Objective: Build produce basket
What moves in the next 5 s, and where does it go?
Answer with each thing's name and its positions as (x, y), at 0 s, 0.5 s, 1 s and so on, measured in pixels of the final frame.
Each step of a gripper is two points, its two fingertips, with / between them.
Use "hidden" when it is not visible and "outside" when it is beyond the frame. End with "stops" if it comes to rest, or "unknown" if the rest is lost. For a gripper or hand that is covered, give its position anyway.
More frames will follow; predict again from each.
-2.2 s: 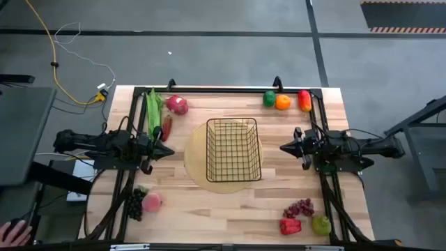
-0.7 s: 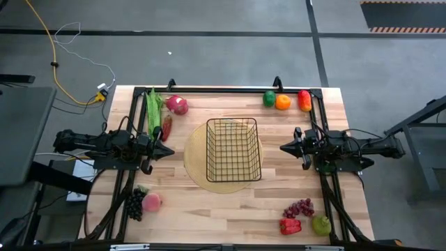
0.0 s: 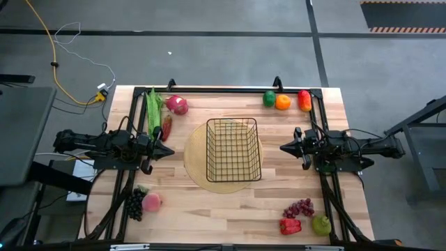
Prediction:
green leafy stem lettuce: (155, 117) (155, 117) (155, 117) (155, 117) (155, 117) (155, 117) (155, 117) (155, 117) (155, 118) (154, 118) (150, 109)
robot's left gripper: (174, 154)/(174, 154) (174, 154)/(174, 154) (174, 154)/(174, 154) (174, 154)/(174, 154) (173, 148)/(173, 149) (177, 117)/(181, 123) (155, 111)/(168, 117) (149, 115)/(164, 118) (148, 123)/(163, 123) (146, 126)/(160, 126) (146, 125)/(149, 125)

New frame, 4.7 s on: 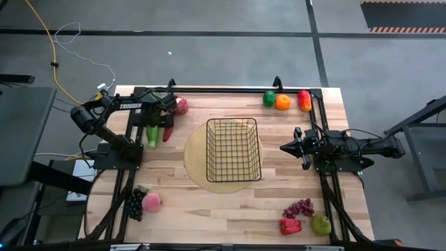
green leafy stem lettuce: (153, 119) (147, 102) (148, 85) (210, 103) (235, 123) (229, 135) (228, 135) (225, 135) (225, 136) (226, 139) (228, 145)
pink dragon fruit: (177, 105) (182, 102) (185, 100) (190, 96) stops
robot's left gripper: (147, 127)/(156, 127) (144, 118)/(147, 117) (153, 94)/(155, 93) (214, 112)/(216, 112) (235, 134)/(237, 134) (222, 142)/(225, 142) (222, 142)/(225, 142) (219, 142)/(228, 143) (218, 143)/(229, 145) (217, 142)/(230, 146) (219, 139)/(232, 143)

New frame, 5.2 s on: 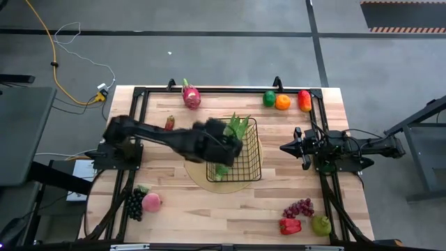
orange: (282, 102) (282, 102) (282, 102) (282, 102) (282, 102) (282, 102) (282, 102) (284, 101) (285, 100) (287, 98) (272, 97)
robot's left gripper: (220, 124)/(233, 131) (228, 123)/(233, 136) (205, 121)/(203, 132) (185, 110)/(184, 123) (186, 108)/(186, 118) stops
robot's right gripper: (280, 148)/(280, 148) (279, 149)/(279, 149) (289, 129)/(289, 129) (300, 116)/(300, 116) (292, 102)/(293, 102) (287, 94)/(291, 93) (278, 98)/(292, 97) (275, 102)/(288, 100) (276, 103)/(289, 100) (282, 100)/(292, 97) (271, 99)/(278, 94)

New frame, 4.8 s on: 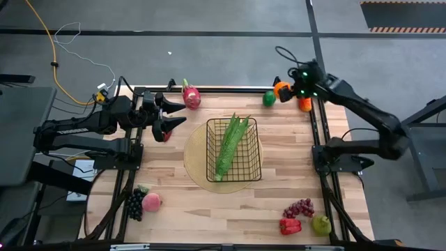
orange: (282, 90) (252, 112) (245, 131) (245, 148) (245, 165) (244, 165) (244, 166) (242, 169) (239, 171) stops
robot's right gripper: (278, 92)/(287, 89) (252, 116)/(256, 109) (247, 138)/(248, 127) (247, 165)/(244, 154) (247, 171)/(245, 160) (247, 172)/(246, 160) (247, 172)/(246, 160) (247, 174)/(246, 160) (250, 174)/(247, 157) (248, 155)/(247, 138) (255, 144)/(256, 130)

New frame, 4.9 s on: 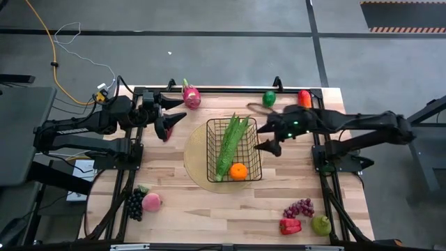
green avocado: (269, 99) (269, 99) (269, 99) (269, 99) (269, 99) (269, 99) (270, 100) (265, 95) (259, 100) (255, 104) (254, 108)
robot's right gripper: (254, 147)/(256, 133) (254, 137)/(254, 125) (254, 132)/(253, 120) (253, 112)/(260, 106) (268, 91)/(284, 94) (263, 97)/(277, 102) (263, 96)/(276, 101) (263, 96)/(272, 96) (253, 104)/(259, 98) (251, 108)/(255, 100) (251, 112)/(254, 105)

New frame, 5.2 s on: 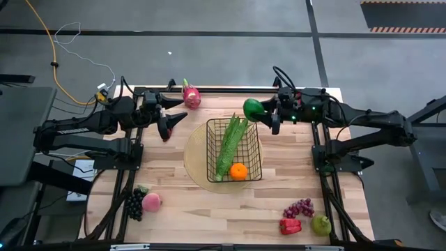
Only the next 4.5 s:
green avocado: (254, 110) (247, 112) (234, 132) (231, 146) (236, 147) (240, 149) (242, 151) (242, 154) stops
robot's right gripper: (251, 114)/(253, 106) (245, 117)/(247, 109) (232, 137)/(234, 128) (228, 152)/(231, 142) (231, 154)/(234, 144) (237, 153)/(239, 142) (243, 154)/(244, 143) (243, 158)/(244, 145) (247, 146)/(248, 128) (254, 128)/(259, 115)

